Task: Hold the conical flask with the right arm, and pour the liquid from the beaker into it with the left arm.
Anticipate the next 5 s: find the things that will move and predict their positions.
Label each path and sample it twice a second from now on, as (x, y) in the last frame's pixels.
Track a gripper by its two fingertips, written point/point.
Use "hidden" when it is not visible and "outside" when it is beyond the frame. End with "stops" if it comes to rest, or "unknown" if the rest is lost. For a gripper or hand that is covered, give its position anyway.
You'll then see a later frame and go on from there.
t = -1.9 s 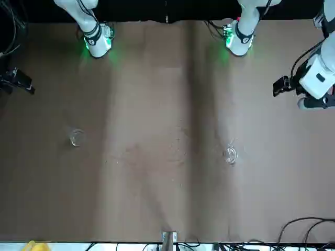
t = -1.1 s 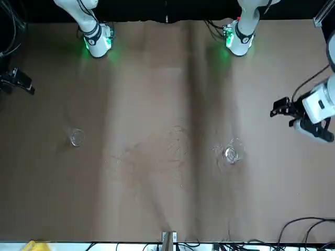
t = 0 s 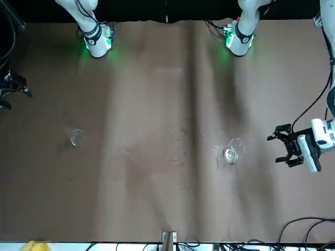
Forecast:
clear glass beaker: (233, 152) (233, 152) (233, 152) (233, 152) (233, 152) (232, 152) (230, 153) (228, 154) (225, 156) (223, 157) (223, 158)
left gripper: (31, 96)/(11, 108) (31, 101)/(18, 119) (36, 101)/(30, 123) (44, 105)/(41, 127) (49, 109)/(46, 131) (55, 113)/(52, 134) (60, 116)/(57, 136) (65, 119)/(62, 138) (70, 120)/(67, 138) (72, 121)/(69, 137) (73, 122)/(70, 137)
right gripper: (267, 139)/(276, 161) (260, 143)/(265, 167) (251, 139)/(253, 161) (245, 142)/(248, 164) (240, 145)/(243, 165) (234, 145)/(236, 165) (227, 145)/(230, 166) (223, 145)/(225, 166) (220, 146)/(222, 167) (218, 148)/(220, 169) (217, 148)/(219, 169)

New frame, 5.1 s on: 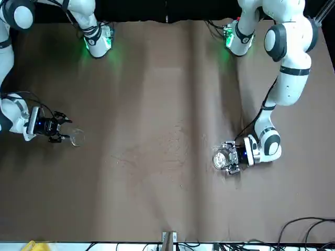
clear glass conical flask: (76, 136) (76, 136) (76, 136) (76, 136) (78, 135) (80, 135) (87, 135) (104, 135) (126, 135) (143, 135) (152, 137)
clear glass beaker: (222, 158) (221, 159) (218, 157) (209, 150) (198, 147) (188, 144) (180, 142) (175, 141) (171, 140) (167, 137) (165, 136)
left gripper: (73, 122)/(70, 137) (72, 123)/(70, 136) (72, 125)/(70, 135) (73, 126)/(71, 135) (75, 126)/(73, 136) (76, 127)/(74, 137) (83, 126)/(82, 136) (102, 126)/(100, 136) (125, 126)/(123, 136) (143, 125)/(140, 135) (151, 129)/(149, 139)
right gripper: (217, 149)/(219, 169) (216, 150)/(218, 171) (215, 148)/(216, 170) (207, 142)/(207, 166) (198, 139)/(197, 163) (188, 135)/(188, 159) (181, 133)/(181, 157) (178, 131)/(177, 155) (174, 129)/(173, 154) (171, 127)/(170, 151) (169, 126)/(167, 150)

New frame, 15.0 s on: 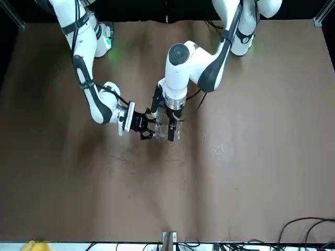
clear glass conical flask: (162, 133) (162, 132) (162, 132) (162, 132) (155, 138) (137, 142) (115, 139) (93, 136) (82, 134) (80, 134) (78, 134)
clear glass beaker: (167, 129) (167, 129) (165, 129) (164, 131) (178, 140) (198, 150) (212, 153) (226, 156) (233, 157) (234, 156) (236, 156)
left gripper: (161, 123)/(159, 134) (161, 123)/(159, 133) (161, 122)/(159, 133) (162, 123)/(160, 133) (155, 130)/(153, 140) (140, 135)/(137, 145) (116, 131)/(113, 140) (92, 126)/(89, 136) (78, 123)/(75, 134) (74, 121)/(70, 135) (69, 119)/(65, 137)
right gripper: (170, 121)/(171, 141) (171, 120)/(171, 140) (167, 120)/(168, 141) (169, 121)/(169, 146) (181, 128)/(180, 156) (200, 137)/(198, 166) (212, 141)/(211, 167) (223, 145)/(224, 168) (229, 147)/(231, 169) (231, 146)/(233, 168) (232, 145)/(235, 168)

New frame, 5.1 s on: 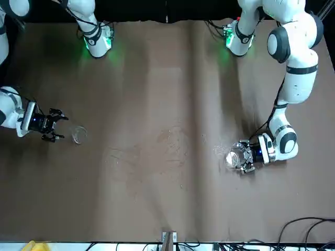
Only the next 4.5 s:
left gripper: (69, 119)/(64, 137) (53, 122)/(50, 141) (42, 118)/(40, 138) (41, 109)/(35, 126) (45, 104)/(34, 117) (51, 100)/(35, 108) (52, 97)/(32, 102) (45, 98)/(25, 101) (41, 96)/(20, 98) (39, 94)/(17, 96)
right gripper: (232, 145)/(236, 168) (243, 149)/(247, 171) (258, 151)/(262, 175) (256, 145)/(261, 170) (253, 131)/(264, 149) (251, 116)/(267, 125) (253, 102)/(274, 104) (264, 91)/(287, 90) (270, 84)/(293, 82) (271, 83)/(294, 81)

